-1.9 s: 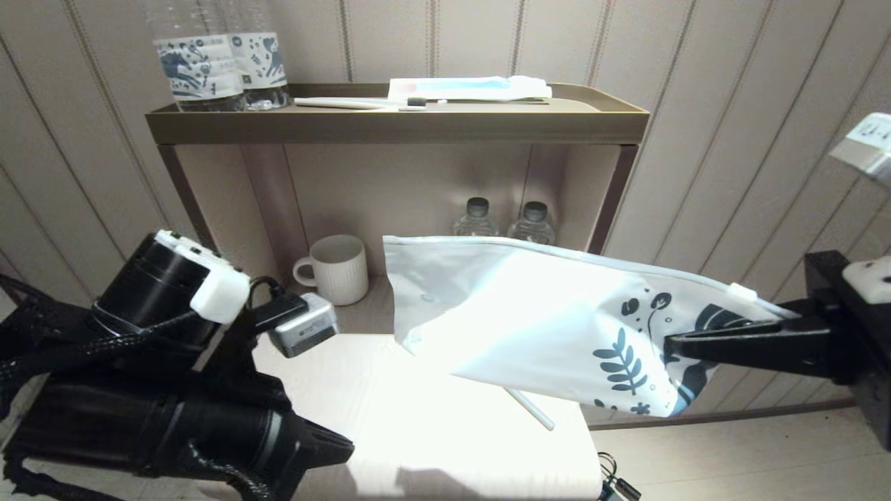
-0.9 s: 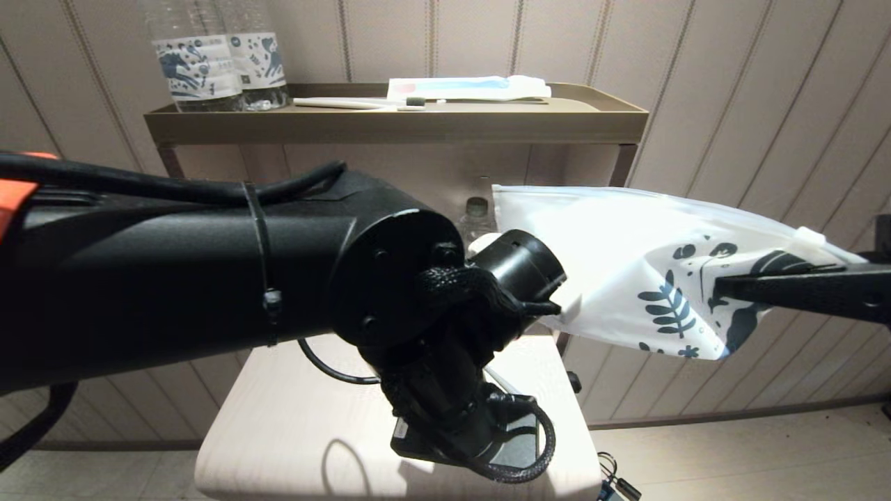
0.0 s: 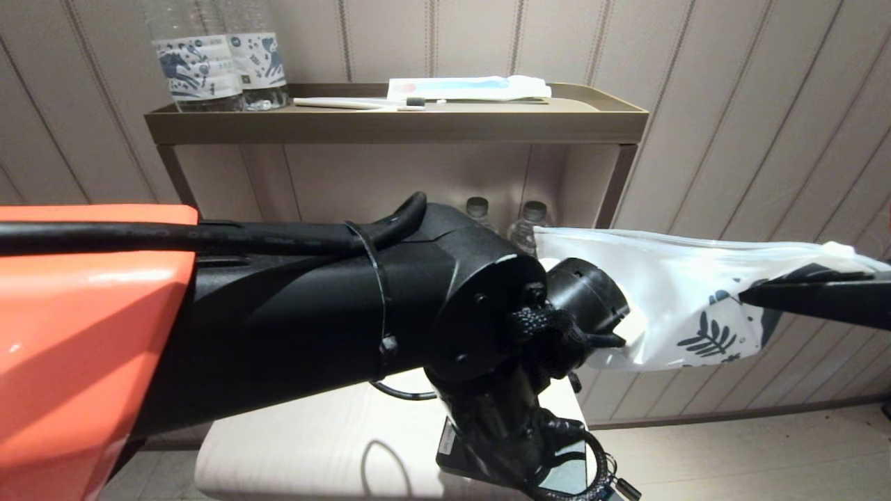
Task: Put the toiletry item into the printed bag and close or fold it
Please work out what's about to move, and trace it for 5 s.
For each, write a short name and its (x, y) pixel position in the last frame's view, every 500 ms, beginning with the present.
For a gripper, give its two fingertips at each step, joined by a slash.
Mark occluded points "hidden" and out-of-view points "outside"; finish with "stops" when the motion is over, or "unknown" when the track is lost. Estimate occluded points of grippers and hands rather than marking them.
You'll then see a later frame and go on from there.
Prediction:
white leaf-printed zip bag: (689, 298) (703, 289) (707, 246) (710, 204) (714, 221) (719, 238) (722, 252) (724, 264) (724, 271) (719, 279) (718, 288)
robot's left gripper: (501, 472)/(545, 482) (497, 452)/(579, 459) (447, 435)/(534, 433) (445, 430)/(534, 424) (459, 426)/(545, 418) (464, 412)/(541, 396) (455, 410)/(529, 395) (455, 392)/(529, 383) (457, 383)/(534, 378) (450, 388)/(525, 387) (427, 396)/(503, 394)
robot's right gripper: (735, 282)/(735, 280) (768, 269)/(767, 267) (817, 251)/(816, 249) (864, 232)/(863, 231) (877, 242)/(876, 241) (878, 276)/(877, 274) (869, 304)/(868, 302) (887, 315)/(885, 312) outside outside outside

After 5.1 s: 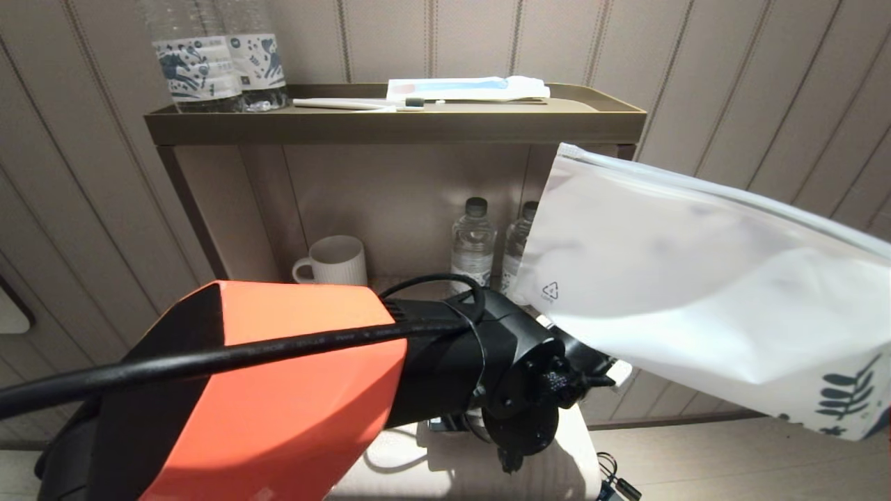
white leaf-printed zip bag: (718, 289) (718, 291) (716, 296) (716, 297) (713, 304) (706, 320) (687, 417) (648, 484) (580, 444) (522, 374) (501, 361)
grey and white toothbrush: hidden hidden hidden hidden (449, 388) (395, 350) (350, 315) (336, 279) (351, 251) (353, 250) (338, 286)
robot's left gripper: (425, 395)/(501, 393) (425, 377)/(499, 372) (432, 382)/(498, 380) (464, 382)/(466, 382) (456, 377)/(457, 377) (396, 346)/(398, 346) (333, 301)/(335, 300) (345, 268)/(347, 268) (353, 235)/(355, 234) (357, 237)/(359, 237) (354, 266)/(356, 266)
robot's right gripper: outside outside outside outside outside (882, 362)/(881, 359) (816, 433)/(816, 429) outside (643, 392)/(644, 388) (574, 345)/(576, 342) (539, 360)/(541, 357)

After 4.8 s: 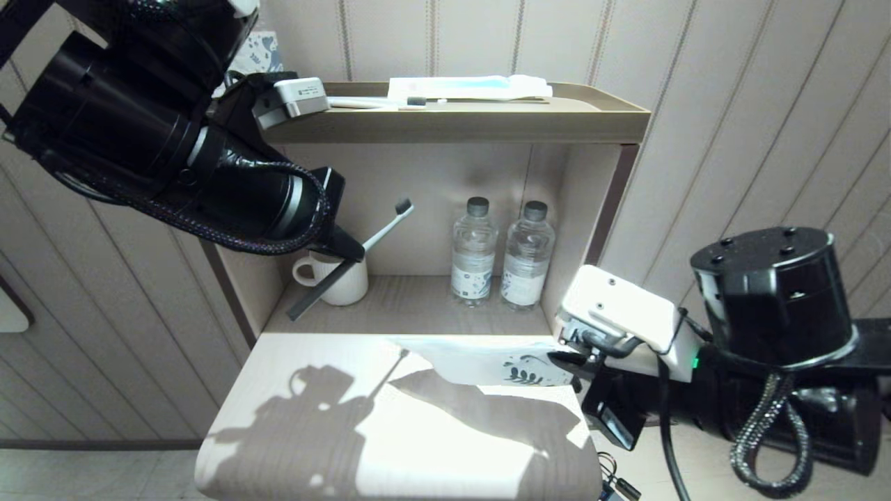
white leaf-printed zip bag: (501, 362) (501, 360) (497, 353) (482, 334) (475, 316) (472, 306) (474, 308) (475, 310) (468, 307) (460, 308) (462, 321)
grey and white toothbrush: (351, 259) (318, 327) (285, 392) (287, 404) (302, 380) (323, 341) (354, 312) (329, 298) (306, 299) (327, 308) (373, 314)
robot's left gripper: (354, 253)/(355, 253) (347, 321)/(349, 322) (275, 390)/(276, 392) (280, 406)/(281, 408) (300, 368)/(300, 370) (310, 349)/(311, 351) (351, 298)/(352, 300) (333, 303)/(334, 305) (262, 295)/(263, 296) (328, 307)/(329, 308) (375, 312)/(376, 313)
robot's right gripper: (551, 353)/(553, 351) (541, 363)/(542, 360) (547, 344)/(548, 342) (542, 318)/(544, 315) (548, 331)/(550, 328) (534, 302)/(537, 300) (534, 315)/(536, 312) (534, 317)/(537, 315) (535, 311)/(537, 309) (521, 311)/(524, 308) (514, 319)/(516, 317)

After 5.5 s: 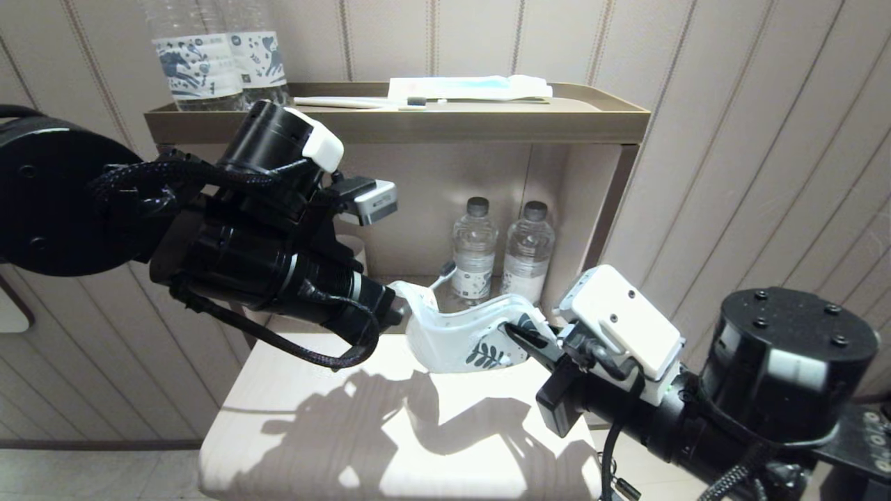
white leaf-printed zip bag: (468, 331) (468, 325) (472, 316) (494, 304) (493, 308) (487, 315) (483, 318) (480, 319) (477, 320) (476, 325) (476, 341)
grey and white toothbrush: (394, 313) (409, 322) (376, 303) (325, 267) (333, 311) (357, 374) (373, 385) (386, 369) (400, 354) (385, 349) (376, 369)
robot's left gripper: (395, 314)/(396, 315) (417, 332)/(419, 333) (377, 306)/(378, 307) (322, 268)/(323, 269) (286, 294)/(287, 295) (334, 374)/(334, 377) (406, 396)/(407, 398) (407, 375)/(408, 377) (395, 349)/(396, 351) (379, 344)/(380, 346) (372, 363)/(372, 365)
robot's right gripper: (508, 323)/(510, 321) (496, 320)/(498, 317) (526, 321)/(528, 319) (569, 313)/(572, 311) (560, 320)/(563, 318) (550, 325)/(552, 323) (545, 328)/(548, 326) (544, 332)/(547, 330) (543, 336)/(545, 334) (544, 342)/(546, 340) (542, 345)/(544, 343)

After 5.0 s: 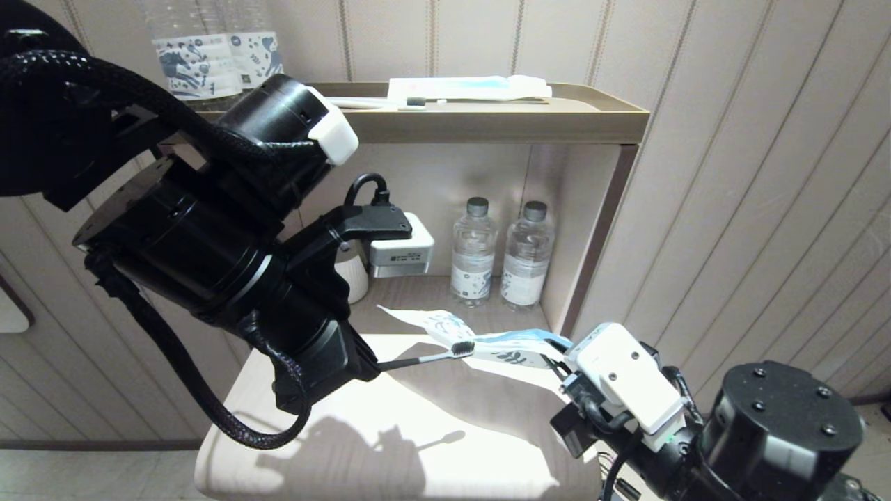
white leaf-printed zip bag: (476, 341) (476, 339) (473, 337) (473, 349) (472, 348) (471, 348) (471, 348) (470, 347) (466, 347) (457, 355) (457, 356)
grey and white toothbrush: (376, 369) (385, 371) (390, 360) (390, 354) (387, 365) (384, 374) (386, 375) (389, 377) (385, 375) (380, 384) (377, 378)
robot's left gripper: (372, 363)/(372, 365) (381, 366)/(382, 368) (387, 354)/(387, 356) (386, 348)/(386, 350) (380, 365)/(380, 367) (382, 371)/(382, 373) (382, 371)/(382, 373) (389, 371)/(389, 373) (380, 369)/(381, 371) (381, 377)/(382, 379) (385, 375)/(385, 377)
robot's right gripper: (542, 345)/(544, 343) (540, 345)/(543, 343) (538, 347)/(541, 345) (537, 351)/(540, 349) (534, 344)/(536, 342) (530, 352)/(532, 349) (530, 355)/(532, 353) (530, 356)/(533, 354) (529, 357)/(532, 355) (521, 362)/(524, 360) (521, 365)/(524, 363)

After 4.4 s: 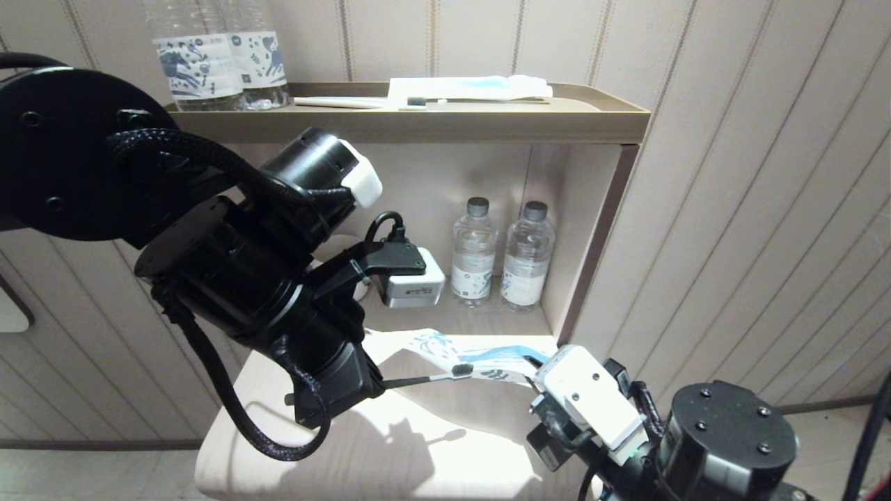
white leaf-printed zip bag: (457, 355) (457, 356) (457, 357) (457, 356) (460, 351) (462, 347) (465, 338) (468, 325) (465, 333) stops
grey and white toothbrush: (380, 385) (377, 379) (375, 373) (376, 366) (386, 356) (396, 347) (390, 346) (359, 360) (355, 354) (363, 361) (373, 366)
robot's left gripper: (377, 381)/(378, 383) (385, 375)/(386, 377) (373, 362)/(373, 364) (371, 368)/(372, 370) (376, 380)/(376, 382) (383, 381)/(383, 383) (383, 333)/(384, 335) (355, 358)/(356, 359) (355, 351)/(356, 352) (361, 358)/(362, 360) (373, 363)/(374, 364)
robot's right gripper: (522, 362)/(524, 360) (521, 364)/(523, 362) (521, 367)/(523, 364) (516, 367)/(519, 365) (515, 369)/(517, 367) (515, 371)/(518, 369) (516, 330)/(518, 328) (521, 330)/(523, 329) (521, 340)/(523, 338) (516, 347)/(518, 345) (516, 351)/(518, 350)

